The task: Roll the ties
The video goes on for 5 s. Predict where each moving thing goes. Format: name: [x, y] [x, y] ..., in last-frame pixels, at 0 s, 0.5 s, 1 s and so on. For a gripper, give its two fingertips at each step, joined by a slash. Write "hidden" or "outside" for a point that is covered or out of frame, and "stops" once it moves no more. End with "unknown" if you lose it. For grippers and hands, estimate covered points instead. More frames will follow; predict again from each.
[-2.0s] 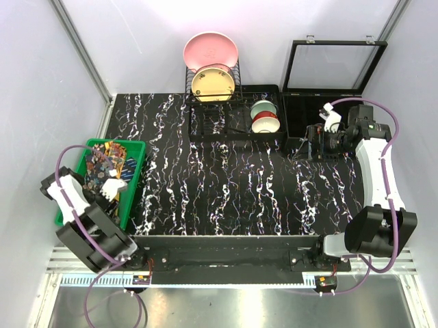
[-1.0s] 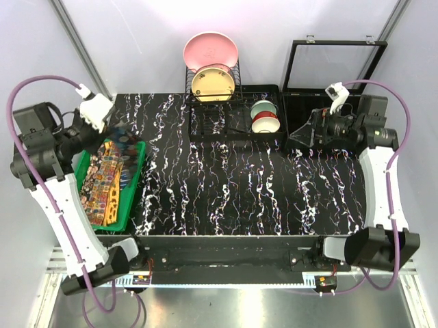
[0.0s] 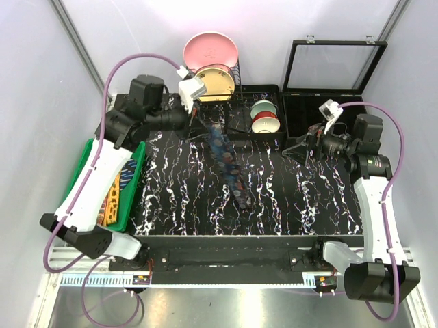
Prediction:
dark floral tie: [228, 164] [218, 163] [223, 161] [185, 152] [227, 174] [251, 187] [251, 187] [256, 186] [268, 185] [278, 179] [288, 174]
left gripper: [211, 128]/[209, 133] [205, 130]/[202, 134] [211, 123]/[208, 128] [216, 131]/[213, 135] [197, 171]/[194, 175] [189, 199]/[185, 203] [197, 209]/[189, 212] [207, 212]/[197, 214] [214, 207]/[208, 207] [216, 201]/[211, 203] [218, 196]/[214, 200]
right gripper: [282, 152]/[285, 156] [284, 155]/[287, 158] [302, 139]/[306, 142] [310, 140]/[314, 143] [294, 153]/[302, 156] [269, 158]/[282, 162] [246, 158]/[259, 164] [250, 157]/[261, 162] [272, 143]/[277, 147] [293, 149]/[300, 155] [315, 155]/[323, 165]

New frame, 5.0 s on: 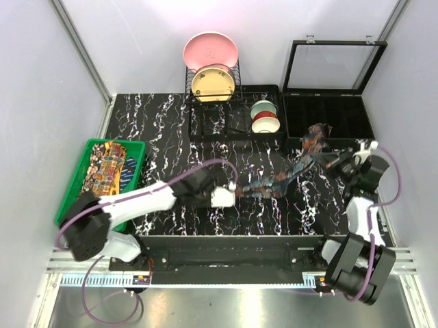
dark floral tie: [288, 174] [290, 188] [288, 189] [291, 171] [285, 176] [277, 178] [270, 179] [275, 185] [278, 189] stops
left gripper: [218, 196]/[214, 200] [216, 198]/[212, 202] [212, 197]/[205, 199] [203, 196]/[199, 199] [193, 199]/[189, 202] [180, 197]/[176, 200] [173, 195]/[168, 198] [192, 188]/[187, 192] [205, 185]/[201, 190] [206, 185]/[202, 190] [192, 184]/[188, 189]
right gripper: [315, 155]/[323, 165] [318, 164]/[324, 170] [318, 163]/[325, 169] [335, 152]/[340, 157] [340, 167]/[345, 170] [320, 156]/[326, 159] [318, 158]/[325, 161] [335, 175]/[341, 178] [342, 183]/[348, 186] [346, 186]/[352, 189] [348, 186]/[354, 189]

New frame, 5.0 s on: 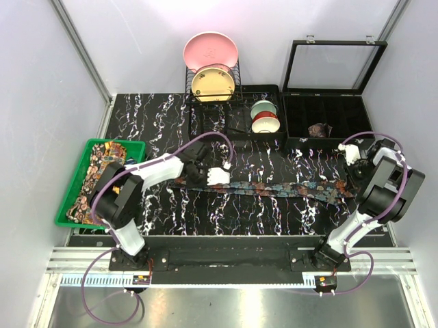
dark floral tie: [277, 189] [272, 189] [272, 190] [272, 190] [272, 189] [276, 189] [286, 191] [292, 192] stops
left gripper: [193, 184]/[189, 189] [186, 185]/[181, 191] [193, 173]/[187, 177] [184, 180]/[179, 183] [181, 181]/[175, 184] [179, 181]/[173, 183] [181, 182]/[174, 184] [183, 182]/[175, 184] stops
right gripper: [348, 186]/[354, 189] [347, 186]/[353, 189] [316, 178]/[325, 182] [306, 194]/[317, 197] [311, 191]/[321, 194] [325, 190]/[334, 193] [340, 194]/[347, 197] [348, 194]/[355, 197] [348, 195]/[354, 198] [348, 195]/[354, 198] [348, 190]/[355, 193]

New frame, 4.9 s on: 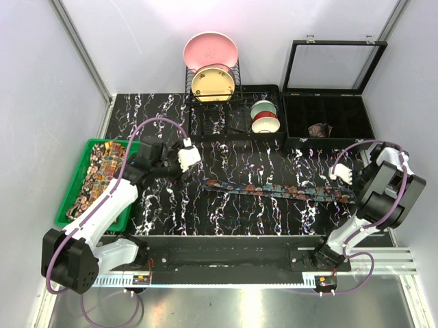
dark floral tie: [292, 192] [294, 193] [299, 193] [300, 193] [300, 193] [300, 193] [300, 193] [300, 192] stops
left gripper: [183, 182]/[175, 184] [190, 181]/[180, 183] [206, 180]/[195, 181] [204, 190]/[194, 191] [223, 183]/[213, 185] [245, 186]/[234, 187] [246, 190]/[233, 191] [226, 179]/[216, 181] [199, 172]/[190, 175] [201, 181]/[190, 184] [203, 188]/[191, 191]
right gripper: [350, 192]/[356, 195] [345, 186]/[352, 189] [320, 178]/[332, 182] [292, 156]/[299, 159] [287, 145]/[292, 148] [296, 142]/[301, 146] [296, 148]/[302, 151] [279, 156]/[288, 160] [254, 168]/[263, 171] [238, 177]/[246, 180] [226, 186]/[232, 188]

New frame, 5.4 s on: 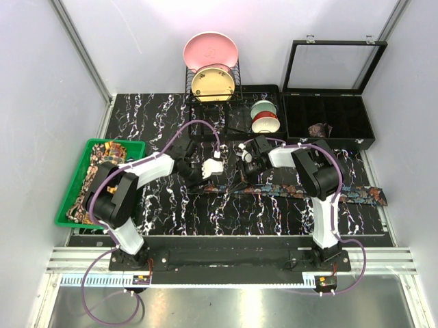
dark floral tie: [303, 192] [305, 192] [305, 192] [311, 194] [315, 195] [317, 195] [318, 195] stops
left gripper: [203, 187]/[191, 190] [216, 181]/[205, 184] [210, 184]/[199, 186] [214, 191]/[203, 194] [220, 196]/[209, 199] [220, 198]/[210, 201] [220, 201]/[208, 205] [220, 202]/[205, 208] [225, 198]/[212, 202] [235, 191]/[224, 194] [234, 193]/[223, 195]
right gripper: [228, 191]/[234, 191] [228, 191]/[234, 191] [228, 191]/[234, 191] [238, 195]/[244, 196] [245, 198]/[251, 199] [247, 199]/[252, 200] [246, 200]/[252, 200] [242, 200]/[248, 200] [237, 198]/[243, 199] [237, 197]/[243, 197] [237, 195]/[243, 196]

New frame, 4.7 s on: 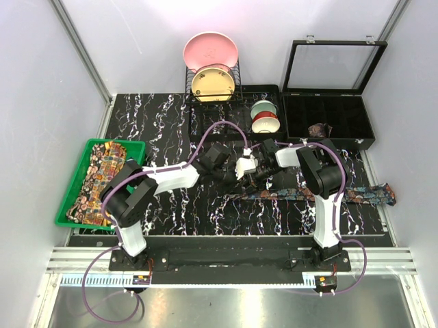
left gripper: [238, 191]/[228, 193] [231, 195]/[220, 197] [230, 194]/[219, 197] [230, 194]/[219, 197] [228, 195]/[216, 198] [225, 198]/[212, 201] [226, 195]/[213, 199] [233, 193]/[221, 196] [236, 193]/[224, 196] stops

